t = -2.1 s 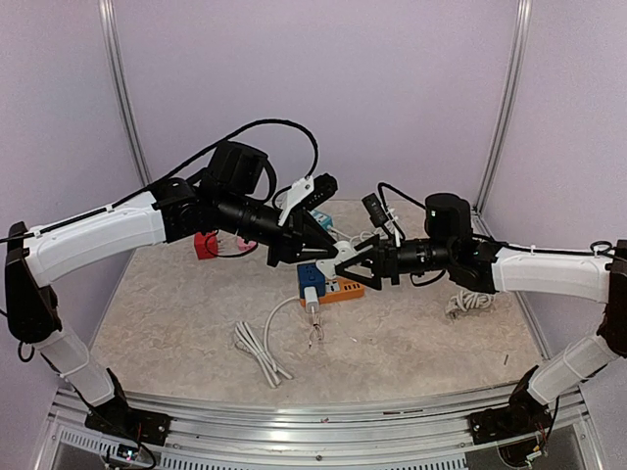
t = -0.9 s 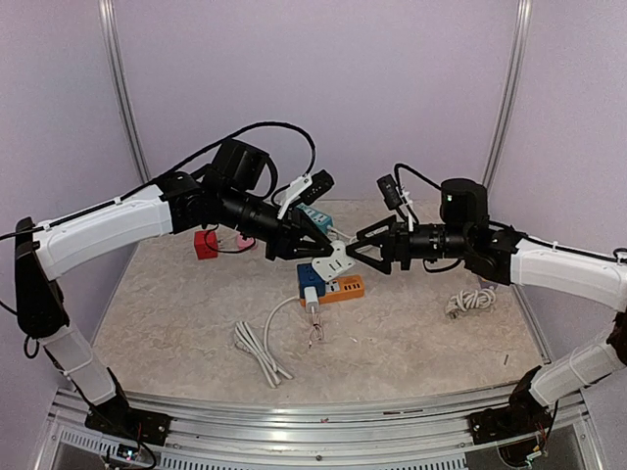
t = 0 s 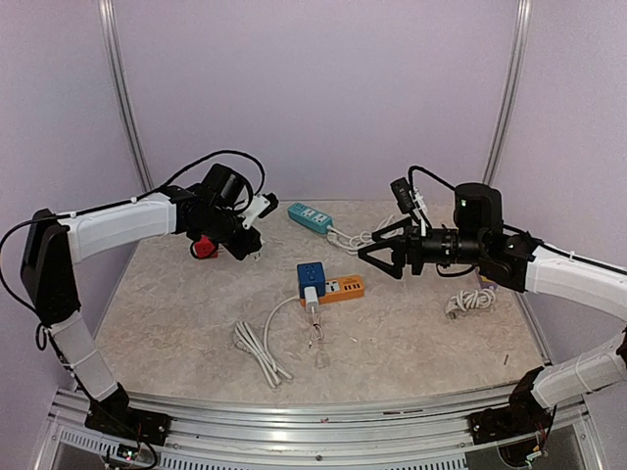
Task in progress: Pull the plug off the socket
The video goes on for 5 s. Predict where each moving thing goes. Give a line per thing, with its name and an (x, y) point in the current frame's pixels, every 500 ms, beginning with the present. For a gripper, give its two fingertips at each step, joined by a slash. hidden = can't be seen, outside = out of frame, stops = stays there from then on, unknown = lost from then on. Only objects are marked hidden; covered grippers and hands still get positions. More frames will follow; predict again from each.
white flat plug adapter: (251, 249) hidden hidden hidden (249, 261) stops
white charger with thin cable: (312, 300) (312, 300) (312, 300) (312, 300) (312, 300) (312, 300) (312, 300) (311, 300) (306, 304) (297, 312) (299, 316)
blue cube socket adapter: (311, 279) (311, 279) (311, 279) (311, 279) (311, 279) (311, 279) (311, 279) (311, 280) (312, 285) (313, 297) (317, 303)
orange power strip: (332, 291) (332, 291) (332, 291) (332, 291) (332, 291) (332, 291) (332, 291) (332, 291) (333, 299) (332, 321) (335, 331)
robot's left gripper: (254, 244)/(258, 248) (247, 252)/(251, 256) (248, 246)/(251, 251) (251, 251)/(260, 261) (242, 218)/(272, 240) (240, 210)/(277, 224) (255, 272)/(288, 286) (248, 283)/(281, 292) (244, 298)/(266, 300) (274, 308)/(284, 309) (263, 293)/(279, 296)
robot's right gripper: (360, 253)/(373, 236) (363, 258)/(377, 241) (364, 260)/(378, 243) (363, 261)/(378, 243) (363, 258)/(379, 240) (362, 242)/(387, 230) (346, 261)/(368, 259) (335, 260)/(352, 265) (346, 283)/(359, 290) (351, 317)/(360, 324) (348, 291)/(360, 291)

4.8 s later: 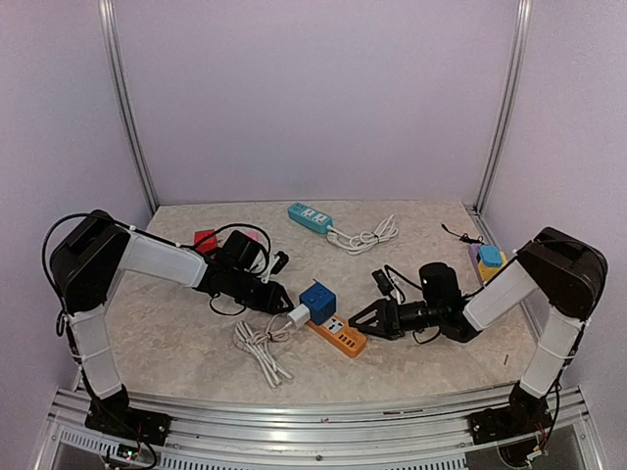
white charger with thin cable: (299, 316) (299, 316) (299, 316) (299, 316) (298, 315) (298, 314) (297, 313) (295, 313) (292, 314) (291, 314) (285, 323)
blue cube socket adapter: (317, 303) (317, 303) (317, 303) (316, 302) (316, 301) (316, 299) (315, 299) (312, 299) (309, 300) (309, 301) (321, 290)
orange power strip: (335, 331) (335, 331) (335, 331) (335, 331) (335, 330) (334, 329) (333, 328) (330, 328) (328, 329) (328, 329) (338, 319)
robot's left gripper: (282, 306)/(292, 308) (248, 274)/(267, 280) (270, 305)/(289, 315) (283, 309)/(299, 318) (286, 311)/(300, 319) (291, 311)/(299, 315) (291, 311)/(299, 315) (288, 312)/(296, 317) (284, 314)/(292, 320) (285, 314)/(294, 320) (276, 326)/(284, 332)
robot's right gripper: (350, 321)/(359, 327) (341, 271)/(359, 263) (326, 301)/(346, 285) (315, 311)/(334, 293) (310, 311)/(329, 292) (313, 311)/(330, 295) (313, 310)/(331, 294) (311, 311)/(329, 294) (309, 313)/(326, 296) (309, 312)/(326, 296) (317, 302)/(336, 287)

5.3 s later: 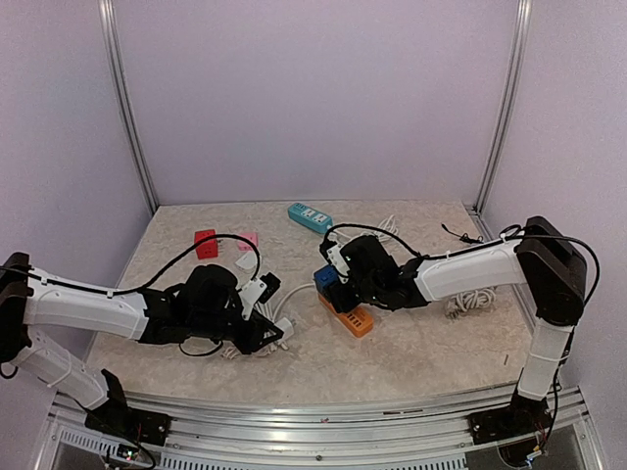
white charger with thin cable: (281, 330) (270, 309) (239, 276) (212, 253) (221, 255) (225, 266) stops
robot's left gripper: (274, 327)/(281, 333) (268, 315)/(275, 321) (223, 264)/(231, 266) (206, 261)/(214, 259) (214, 257)/(222, 255) (217, 265)/(225, 263) (210, 267)/(226, 263) (227, 236)/(248, 236) (289, 251)/(316, 265) (320, 267)/(343, 286) (325, 281)/(342, 297)
robot's right gripper: (327, 293)/(347, 279) (330, 297)/(361, 273) (330, 284)/(361, 260) (338, 291)/(368, 266) (344, 295)/(375, 271) (346, 300)/(376, 276) (347, 301)/(377, 277) (357, 319)/(387, 296) (360, 330)/(389, 306) (361, 334)/(390, 311) (358, 337)/(385, 315)

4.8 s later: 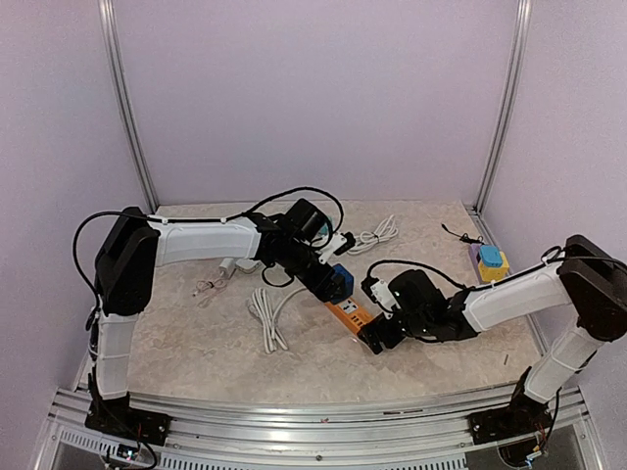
robot's left gripper: (324, 277)/(344, 296) (326, 282)/(341, 296) (326, 282)/(341, 297) (324, 282)/(339, 295) (321, 281)/(337, 295) (322, 281)/(338, 296) (318, 281)/(334, 296) stops
robot's right gripper: (359, 334)/(388, 312) (352, 332)/(377, 311) (352, 329)/(367, 316) (352, 327)/(366, 315) (350, 327)/(364, 315) (349, 328)/(363, 316) (346, 328)/(360, 315) stops

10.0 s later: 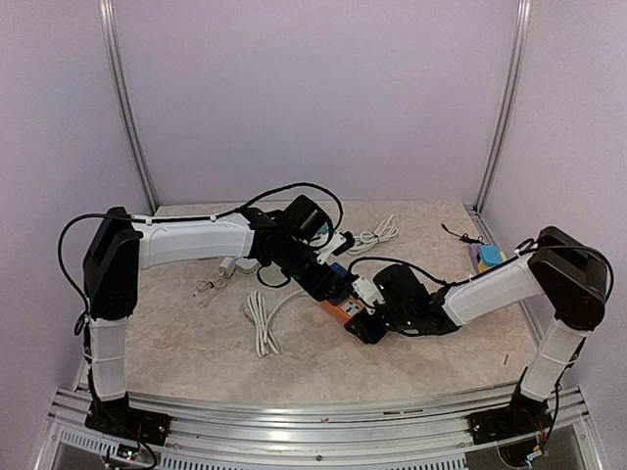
blue cube socket adapter: (335, 284) (331, 278) (337, 285) (340, 288) (314, 273) (241, 251) (184, 243) (175, 250) (178, 260) (173, 265) (171, 267)
orange power strip: (348, 313) (342, 308) (348, 322) (351, 327) stops
robot's left gripper: (324, 281)/(340, 296) (319, 275)/(336, 290) (325, 284)/(341, 299) (328, 286)/(343, 301) (308, 271)/(324, 282) (218, 256)/(235, 253) (167, 246)/(180, 233) (170, 260)/(178, 245) (174, 271)/(182, 253) (165, 280)/(178, 254) (163, 260)/(183, 237)
robot's right gripper: (347, 326)/(361, 314) (341, 321)/(354, 309) (347, 327)/(365, 309) (345, 329)/(366, 306) (348, 327)/(370, 303) (350, 324)/(372, 300) (351, 325)/(374, 302) (353, 328)/(376, 305) stops

